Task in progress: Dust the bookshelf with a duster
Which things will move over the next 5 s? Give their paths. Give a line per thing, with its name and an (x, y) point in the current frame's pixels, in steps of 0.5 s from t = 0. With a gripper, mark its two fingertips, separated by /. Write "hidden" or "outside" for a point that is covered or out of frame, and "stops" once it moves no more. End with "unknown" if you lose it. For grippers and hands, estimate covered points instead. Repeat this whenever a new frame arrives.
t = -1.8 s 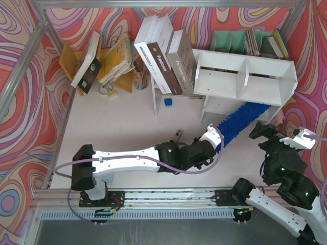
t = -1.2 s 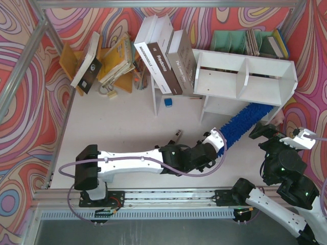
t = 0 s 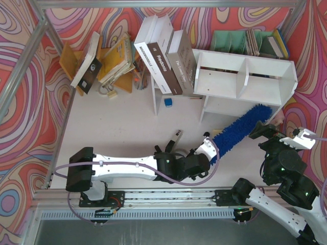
blue fluffy duster: (231, 135) (201, 124) (210, 121) (204, 120) (220, 118) (211, 117) (206, 121) (209, 126) (224, 139) (231, 151) (221, 145)
robot's left gripper: (197, 164)/(200, 168) (178, 159)/(183, 162) (189, 157)/(193, 160) (188, 151)/(193, 153) (204, 147)/(209, 150) (194, 147)/(199, 149) (189, 152)/(194, 154) (185, 158)/(190, 161) (190, 165)/(193, 170) (194, 171)/(196, 176) (187, 166)/(190, 170)

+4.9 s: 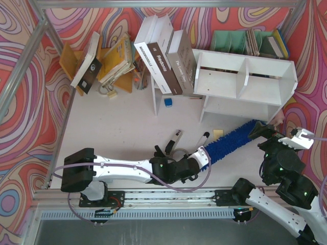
blue fluffy duster: (223, 147) (212, 136) (203, 135) (196, 136) (195, 138) (207, 138) (221, 141) (229, 141) (229, 140) (229, 138) (231, 135)
robot's left gripper: (188, 167)/(191, 171) (185, 159)/(188, 163) (177, 160)/(181, 164) (170, 163)/(174, 166) (170, 165)/(175, 168) (178, 164)/(182, 167) (198, 165)/(202, 169) (201, 165)/(204, 169) (198, 166)/(201, 170) (201, 158)/(205, 162) (202, 159)/(206, 163)

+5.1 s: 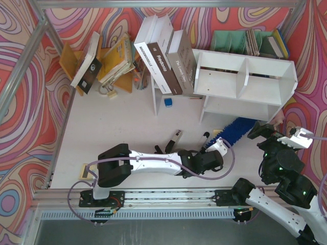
blue fluffy duster: (232, 134) (217, 134) (202, 136) (193, 140) (195, 142) (199, 144) (203, 146) (217, 146) (223, 144) (204, 135) (179, 132)
yellow sticky note pad: (219, 136) (219, 136) (219, 136) (219, 136) (219, 137) (220, 138) (221, 139) hidden hidden (226, 143) (226, 143)
robot's left gripper: (202, 159)/(206, 163) (196, 159)/(200, 163) (180, 164)/(184, 168) (170, 169)/(174, 172) (168, 173)/(173, 176) (169, 168)/(173, 171) (173, 173)/(177, 177) (186, 172)/(189, 176) (189, 168)/(193, 173) (167, 160)/(171, 165) (145, 159)/(149, 163)

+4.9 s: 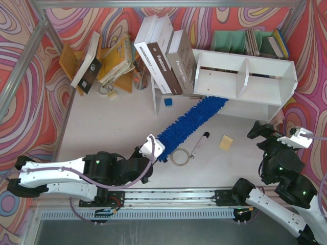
blue fluffy duster: (180, 131) (172, 134) (178, 137) (176, 137) (173, 137) (171, 141) (175, 144) (173, 140) (165, 134) (158, 128) (149, 126)
robot's left gripper: (148, 159)/(152, 163) (139, 162)/(143, 166) (142, 172)/(146, 176) (144, 171)/(149, 175) (140, 169)/(144, 173) (139, 175)/(144, 179) (143, 179)/(147, 183) (144, 183)/(149, 186) (142, 179)/(146, 183) (133, 165)/(138, 168) (125, 160)/(130, 162)

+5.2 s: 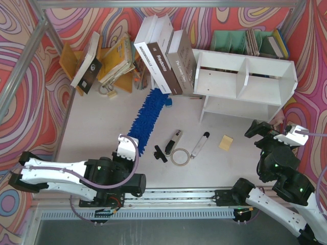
blue fluffy duster: (145, 125) (154, 127) (151, 125) (147, 122) (147, 123) (147, 124) (148, 124) (153, 125) (153, 124) (152, 119) (167, 117)
robot's left gripper: (127, 160)/(132, 162) (135, 170)/(140, 171) (134, 163)/(139, 165) (131, 159)/(136, 160) (132, 163)/(137, 164) (131, 161)/(136, 162) (131, 163)/(136, 164) (136, 168)/(141, 169) (138, 167)/(143, 168) (137, 152)/(142, 154) (157, 151)/(162, 154)
robot's right gripper: (256, 121)/(277, 131) (257, 121)/(278, 131) (257, 121)/(278, 131) (257, 121)/(278, 131) (256, 119)/(277, 129) (243, 116)/(264, 124) stops

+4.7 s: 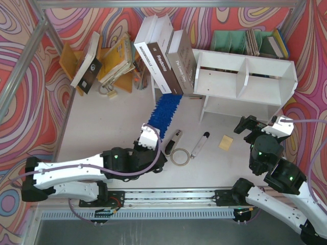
blue fluffy duster: (161, 116) (172, 119) (182, 121) (184, 124) (183, 128) (182, 131) (177, 124) (178, 127) (174, 124) (178, 125) (181, 128)
robot's left gripper: (146, 151)/(151, 153) (164, 152)/(169, 154) (170, 156)/(175, 158) (169, 162)/(174, 164) (167, 159)/(172, 161) (162, 171)/(166, 173) (158, 157)/(163, 159) (158, 163)/(162, 165) (154, 161)/(159, 164) (158, 162)/(163, 164) (161, 166)/(166, 169)

